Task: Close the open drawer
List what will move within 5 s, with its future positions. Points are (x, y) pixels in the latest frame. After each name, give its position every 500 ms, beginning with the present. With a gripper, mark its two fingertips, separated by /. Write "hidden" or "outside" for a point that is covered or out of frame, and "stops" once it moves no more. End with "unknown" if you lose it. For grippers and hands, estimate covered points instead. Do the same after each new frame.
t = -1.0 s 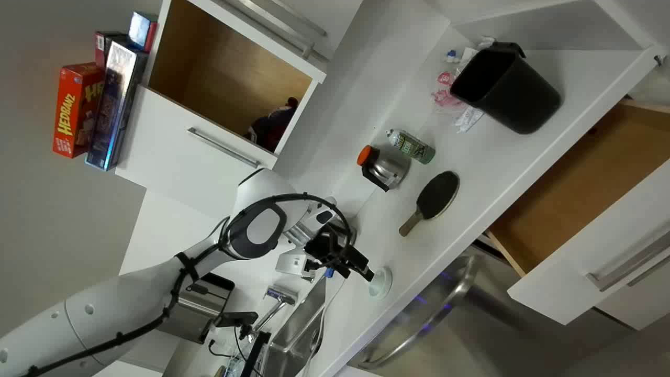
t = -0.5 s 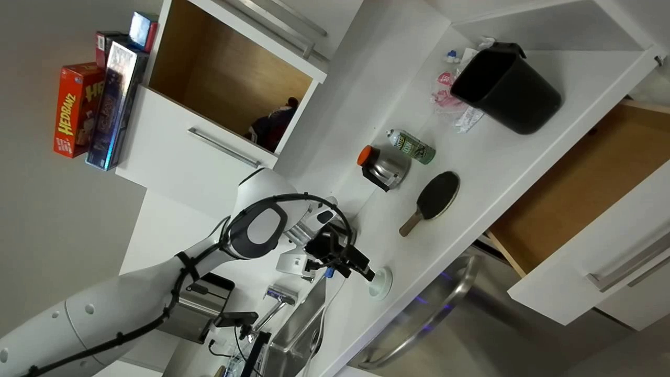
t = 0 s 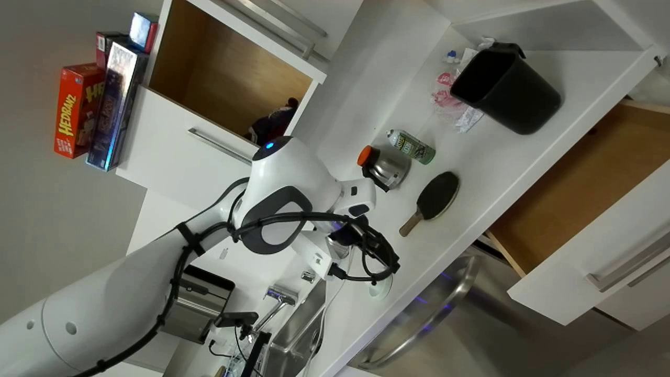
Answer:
white drawer with wooden interior: (599, 212) (599, 212) (599, 212) (599, 212) (599, 212) (598, 210) (597, 209) (593, 203) (582, 191) (576, 184) (576, 184)
gripper: (395, 267)/(369, 252) (448, 267)/(420, 234) (511, 281)/(488, 234) (517, 283)/(495, 236) (559, 300)/(543, 246) (586, 283)/(583, 252) (597, 258)/(597, 257) (578, 244)/(578, 243) (531, 218)/(531, 218) (518, 211)/(518, 210) (523, 238)/(523, 238)

